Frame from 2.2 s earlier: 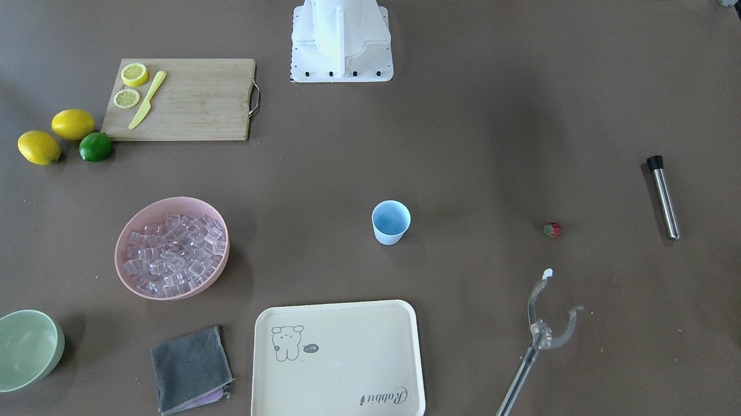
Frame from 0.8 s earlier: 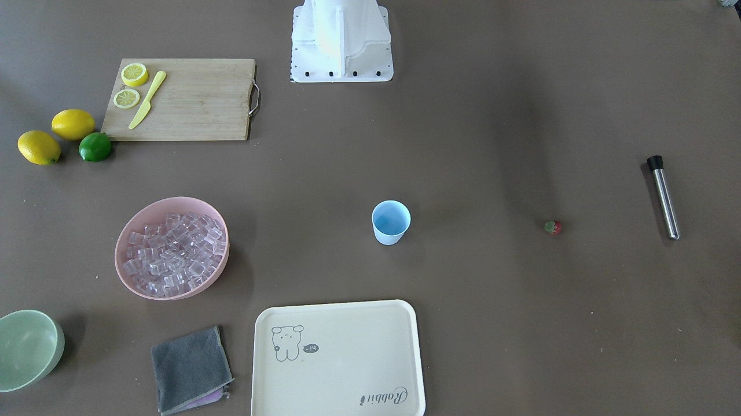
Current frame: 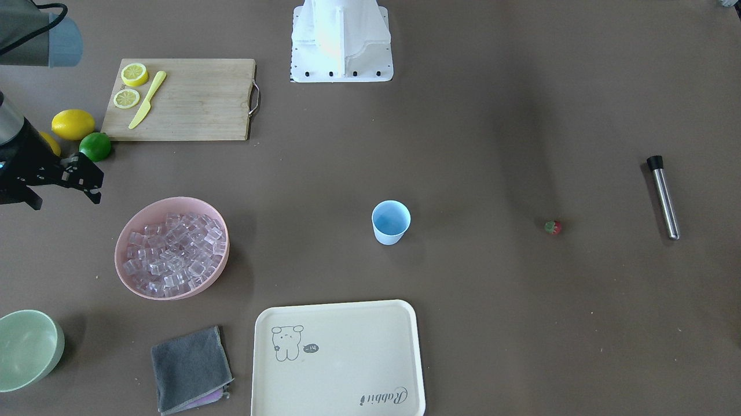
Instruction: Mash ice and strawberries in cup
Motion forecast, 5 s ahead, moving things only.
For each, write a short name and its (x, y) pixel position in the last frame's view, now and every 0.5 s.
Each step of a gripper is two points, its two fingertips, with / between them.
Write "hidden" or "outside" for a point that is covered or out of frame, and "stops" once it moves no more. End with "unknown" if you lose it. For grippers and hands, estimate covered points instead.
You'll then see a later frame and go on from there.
clear ice cube: (195, 269) (195, 269) (195, 269) (195, 269) (195, 269) (195, 269) (195, 269) (199, 267) (209, 261) (220, 255) (258, 239)
robot's right gripper: (98, 200)/(43, 206) (174, 203)/(123, 206) (196, 212)/(146, 212) (198, 225)/(147, 238) (202, 246)/(156, 272) (203, 253)/(163, 284) (204, 260)/(173, 286) (208, 261)/(185, 280) (203, 266)/(194, 274) (208, 262)/(197, 269) (264, 237)/(254, 242)

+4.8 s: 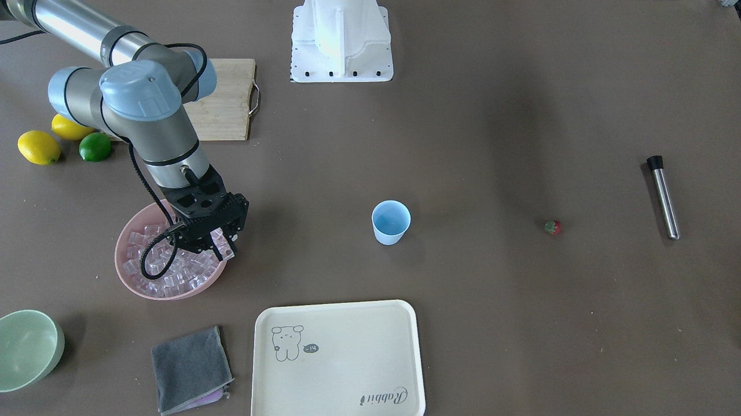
clear ice cube: (226, 252) (301, 222) (371, 195) (382, 204) (390, 211) hidden hidden hidden hidden hidden hidden
robot's right gripper: (233, 251)/(223, 257) (312, 216)/(302, 221) (378, 194)/(368, 198) (392, 203)/(382, 207) (396, 211)/(386, 215) (403, 201)/(382, 209) (382, 189)/(341, 207) (297, 202)/(252, 220) (216, 236)/(166, 252) (188, 255)/(144, 276) (187, 264)/(151, 284)

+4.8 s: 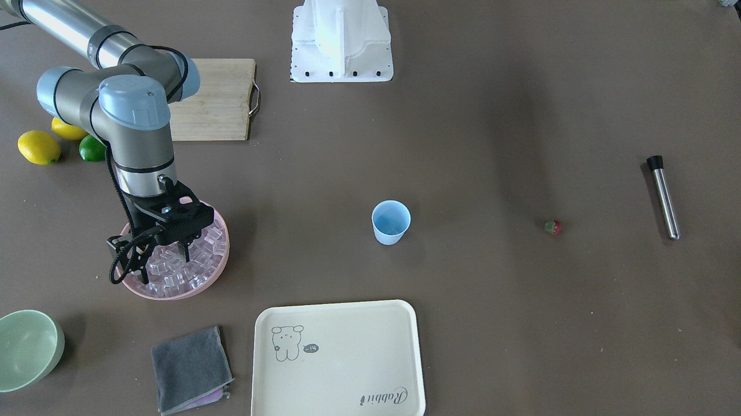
clear ice cube: (176, 278) (176, 278) (177, 278) (178, 278) (197, 268) (224, 253) (290, 220) (366, 183) (378, 186) (383, 194) (387, 202)
robot's right gripper: (184, 260)/(146, 281) (190, 266)/(159, 284) (187, 269)/(162, 285) (185, 273)/(167, 283) (186, 273)/(174, 280) (212, 256)/(199, 262) (323, 209)/(311, 214) (378, 176)/(367, 180) (390, 184)/(379, 188) (394, 199)/(382, 202) (394, 200)/(382, 204)

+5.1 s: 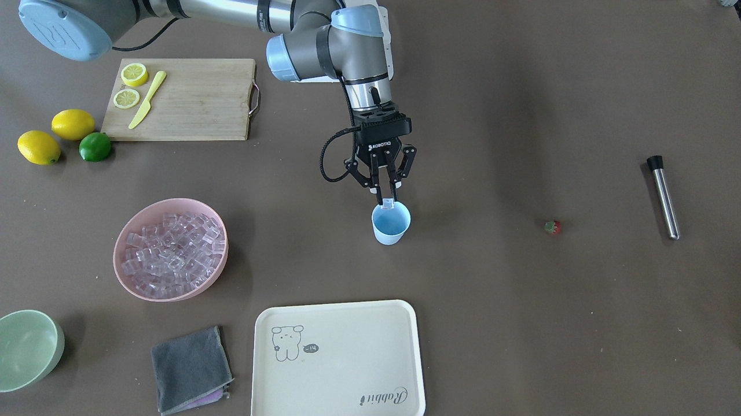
clear ice cube: (388, 203) (391, 222) stops
robot's right gripper: (394, 200)/(382, 204) (401, 198)/(371, 205) (382, 193)/(340, 205) (318, 214)/(276, 230) (241, 230)/(199, 252) (216, 227)/(176, 254) (211, 228)/(172, 257) (191, 234)/(159, 267) (190, 231)/(163, 264) (174, 238)/(144, 271) (175, 250)/(128, 270)

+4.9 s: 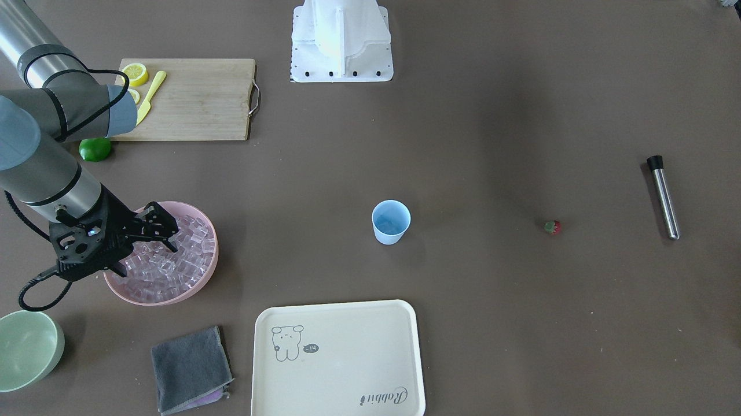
robot's right gripper: (174, 249)/(129, 272) (169, 249)/(121, 253) (204, 247)/(163, 238) (212, 237)/(178, 227) (195, 236)/(166, 227) (196, 241)/(168, 230) (202, 247)/(175, 234) (205, 246)/(183, 236) (206, 244)/(186, 235) (206, 241)/(189, 234) (197, 241)/(187, 237)

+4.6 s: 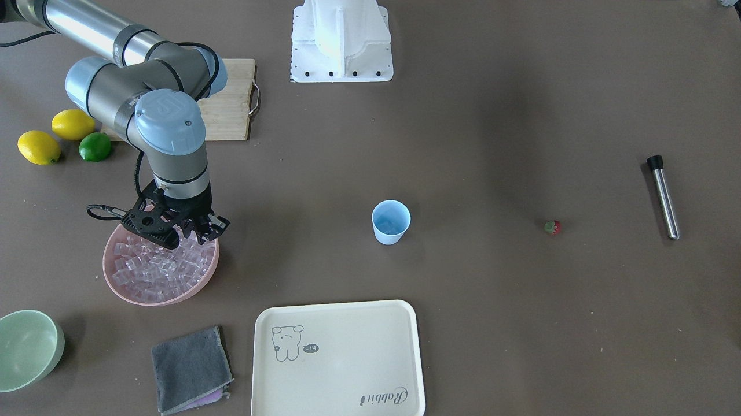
clear ice cube: (188, 242) (196, 241) (204, 241) (258, 233) (351, 220) (386, 219) stops
robot's left gripper: outside outside outside outside outside outside outside outside outside (736, 186)/(693, 187) (632, 226)/(586, 224)
robot's right gripper: (203, 240)/(190, 234) (193, 242)/(183, 237) (199, 240)/(188, 236) (283, 233)/(271, 229) (359, 223)/(347, 222) (398, 222)/(386, 221) (407, 217)/(384, 217) (374, 232)/(327, 234) (201, 270)/(146, 283) outside outside

